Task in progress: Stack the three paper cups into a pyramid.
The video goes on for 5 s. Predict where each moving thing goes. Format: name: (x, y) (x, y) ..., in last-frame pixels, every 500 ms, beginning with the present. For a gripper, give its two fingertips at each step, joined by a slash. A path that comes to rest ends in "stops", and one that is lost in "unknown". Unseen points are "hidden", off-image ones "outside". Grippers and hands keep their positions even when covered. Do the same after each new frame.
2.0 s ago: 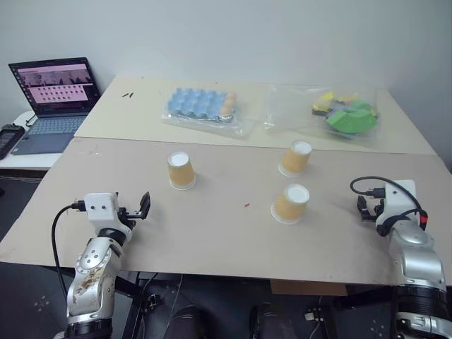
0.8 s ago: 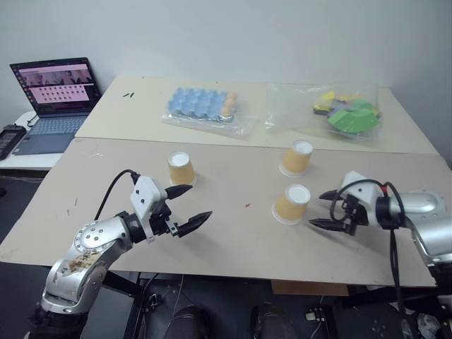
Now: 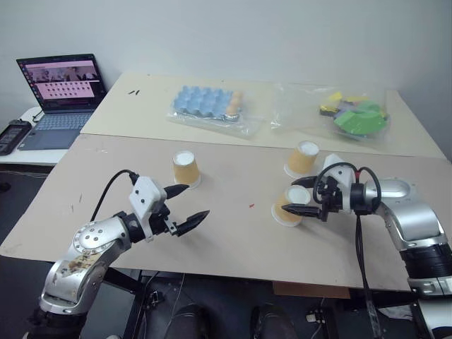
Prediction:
tan paper cup: (292, 205) (258, 192) (233, 196) (233, 196) (233, 196) (233, 196) (233, 196) (233, 196) (233, 196) (230, 195) (225, 193)
tan paper cup: (297, 159) hidden (297, 159) hidden (297, 159) (297, 158) (297, 156) (297, 154) (287, 176) (268, 194) (260, 195)
left gripper: (210, 210)/(189, 186) (210, 210)/(189, 186) (210, 211)/(189, 186) (211, 211)/(190, 186) (213, 210)/(193, 185) (214, 209)/(194, 183) (213, 210)/(193, 184) (211, 212)/(191, 186) (211, 212)/(191, 186) (203, 208)/(182, 185) (190, 201)/(166, 183)
right gripper: (281, 207)/(290, 184) (248, 194)/(257, 172) (226, 195)/(234, 171) (238, 180)/(245, 154) (285, 162)/(304, 145) (288, 171)/(308, 159) (288, 150)/(307, 139) (286, 145)/(304, 136) (276, 175)/(291, 157) (260, 190)/(273, 167) (257, 179)/(270, 155)

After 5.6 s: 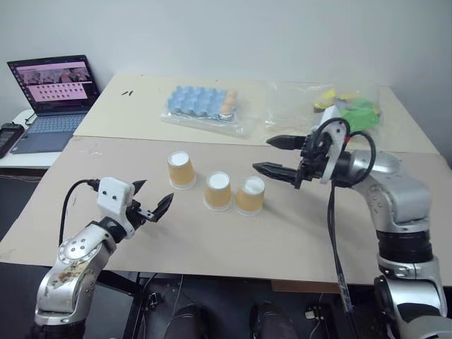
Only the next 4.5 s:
tan paper cup: (182, 170) (182, 170) (183, 170) (192, 160) (211, 114) (237, 145) (245, 160) (248, 167) stops
left gripper: (174, 193)/(147, 180) (183, 179)/(161, 165) (196, 170)/(175, 156) (209, 156)/(187, 142) (230, 107)/(205, 92) (254, 144)/(236, 124) (262, 162)/(249, 136) (264, 163)/(254, 133) (259, 117)/(247, 92) (154, 142)/(122, 143)
right gripper: (252, 165)/(266, 141) (253, 202)/(266, 175) (257, 204)/(272, 179) (260, 201)/(275, 178) (265, 195)/(282, 172) (278, 194)/(298, 174) (282, 194)/(304, 175) (284, 191)/(306, 173) (282, 187)/(303, 169) (314, 179)/(340, 170)

